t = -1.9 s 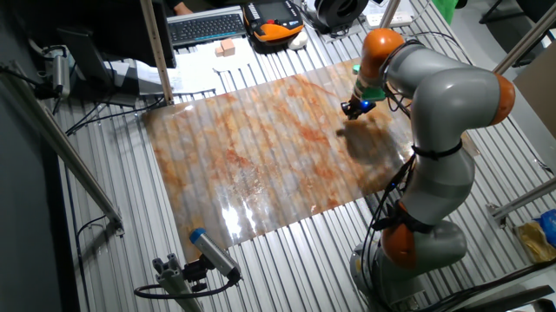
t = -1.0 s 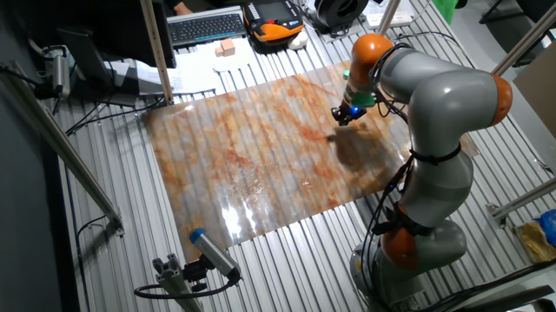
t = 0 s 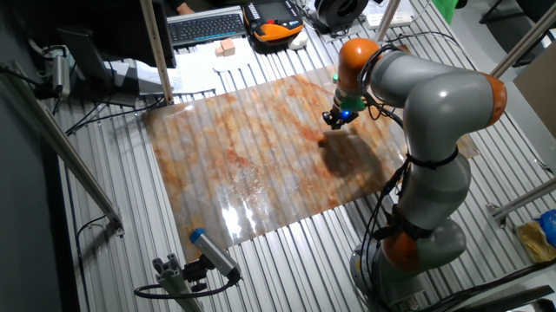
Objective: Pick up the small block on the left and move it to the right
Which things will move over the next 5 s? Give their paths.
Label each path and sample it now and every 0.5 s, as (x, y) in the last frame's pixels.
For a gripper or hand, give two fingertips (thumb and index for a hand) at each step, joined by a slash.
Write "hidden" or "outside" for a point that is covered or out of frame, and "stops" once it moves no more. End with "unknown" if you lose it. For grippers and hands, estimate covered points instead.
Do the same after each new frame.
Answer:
small wooden block: (334, 127) (334, 127) (334, 127) (334, 127) (334, 127) (334, 127) (334, 127) (328, 127) (320, 127) (310, 127) (301, 127)
gripper: (332, 126)/(336, 126) (331, 127)/(336, 127) (331, 127)/(336, 127) (331, 127)/(336, 127) (331, 127)/(336, 127) (331, 127)/(336, 127) (331, 127)/(336, 127) (329, 127)/(333, 126) (319, 127)/(323, 126) (309, 126)/(314, 126) (299, 126)/(304, 126)

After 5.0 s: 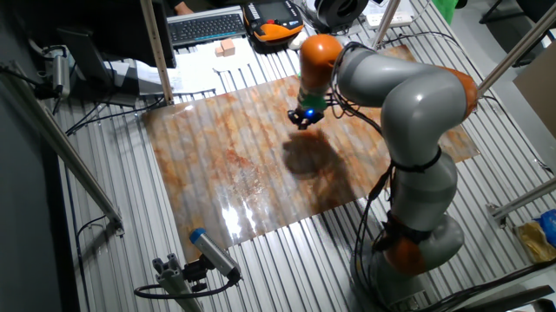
small wooden block: (301, 127) (290, 130) (285, 133) (280, 137) (276, 139) (274, 142) (271, 146) (269, 147) stops
gripper: (299, 126)/(304, 126) (287, 130)/(292, 130) (282, 134)/(286, 134) (277, 136)/(282, 136) (273, 139)/(278, 138) (271, 142)/(276, 142) (268, 145)/(273, 145) (267, 146)/(272, 146) stops

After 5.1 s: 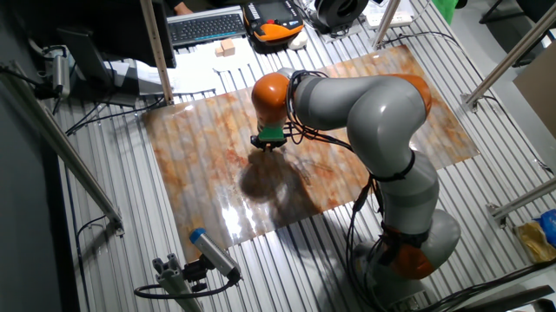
gripper: (265, 148)/(270, 148) (265, 148)/(270, 148) (264, 148)/(271, 148) (264, 147)/(271, 148) (265, 145)/(272, 146) (270, 144)/(271, 144) (278, 136)/(278, 136) (288, 127)/(288, 127) (294, 123)/(294, 123) (303, 120)/(303, 120) (313, 119)/(313, 119)

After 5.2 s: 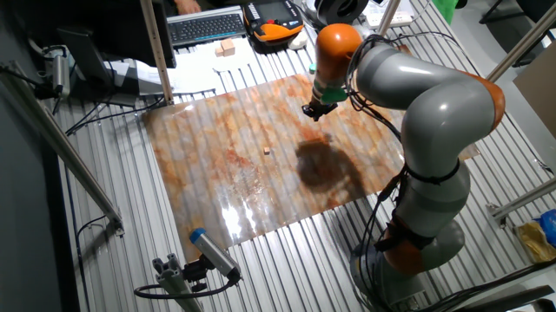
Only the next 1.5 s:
human hand: (200, 10)/(195, 13) (201, 3)/(195, 6) (207, 4)/(203, 9) (218, 7)/(216, 15)

